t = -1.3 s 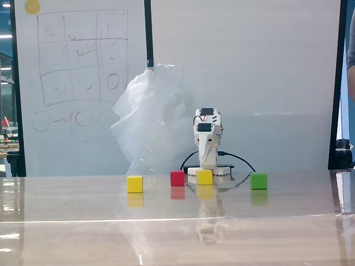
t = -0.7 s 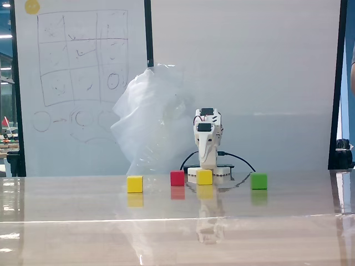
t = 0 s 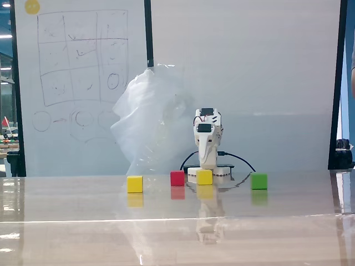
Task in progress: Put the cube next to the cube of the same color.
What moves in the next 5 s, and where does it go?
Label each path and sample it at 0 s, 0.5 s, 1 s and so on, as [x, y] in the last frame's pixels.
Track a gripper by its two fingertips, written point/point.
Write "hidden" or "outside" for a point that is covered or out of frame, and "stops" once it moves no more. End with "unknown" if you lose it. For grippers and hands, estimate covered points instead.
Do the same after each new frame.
yellow cube: [204, 177] [204, 177] [204, 177] [204, 177] [204, 177] [204, 177] [204, 177] [204, 176] [202, 146] [177, 153] [155, 165]
white robot gripper: [202, 161]/[202, 162] [202, 164]/[203, 164] [202, 160]/[203, 160] [202, 154]/[203, 154] [205, 147]/[206, 149] [212, 152]/[212, 155] [208, 171]/[208, 172] [206, 181]/[206, 179] [204, 150]/[204, 151] [179, 158]/[180, 157] [155, 171]/[158, 169]

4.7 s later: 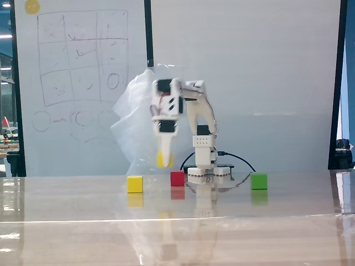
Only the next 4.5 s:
yellow cube: [165, 160] [148, 168] [150, 182] [153, 183] stops
white robot gripper: [166, 166]/[168, 164] [148, 174]/[151, 172] [149, 188]/[152, 186] [159, 169]/[162, 171] [186, 99]/[186, 101] [199, 129]/[200, 130] [208, 157]/[208, 157] [210, 161]/[210, 161] stops

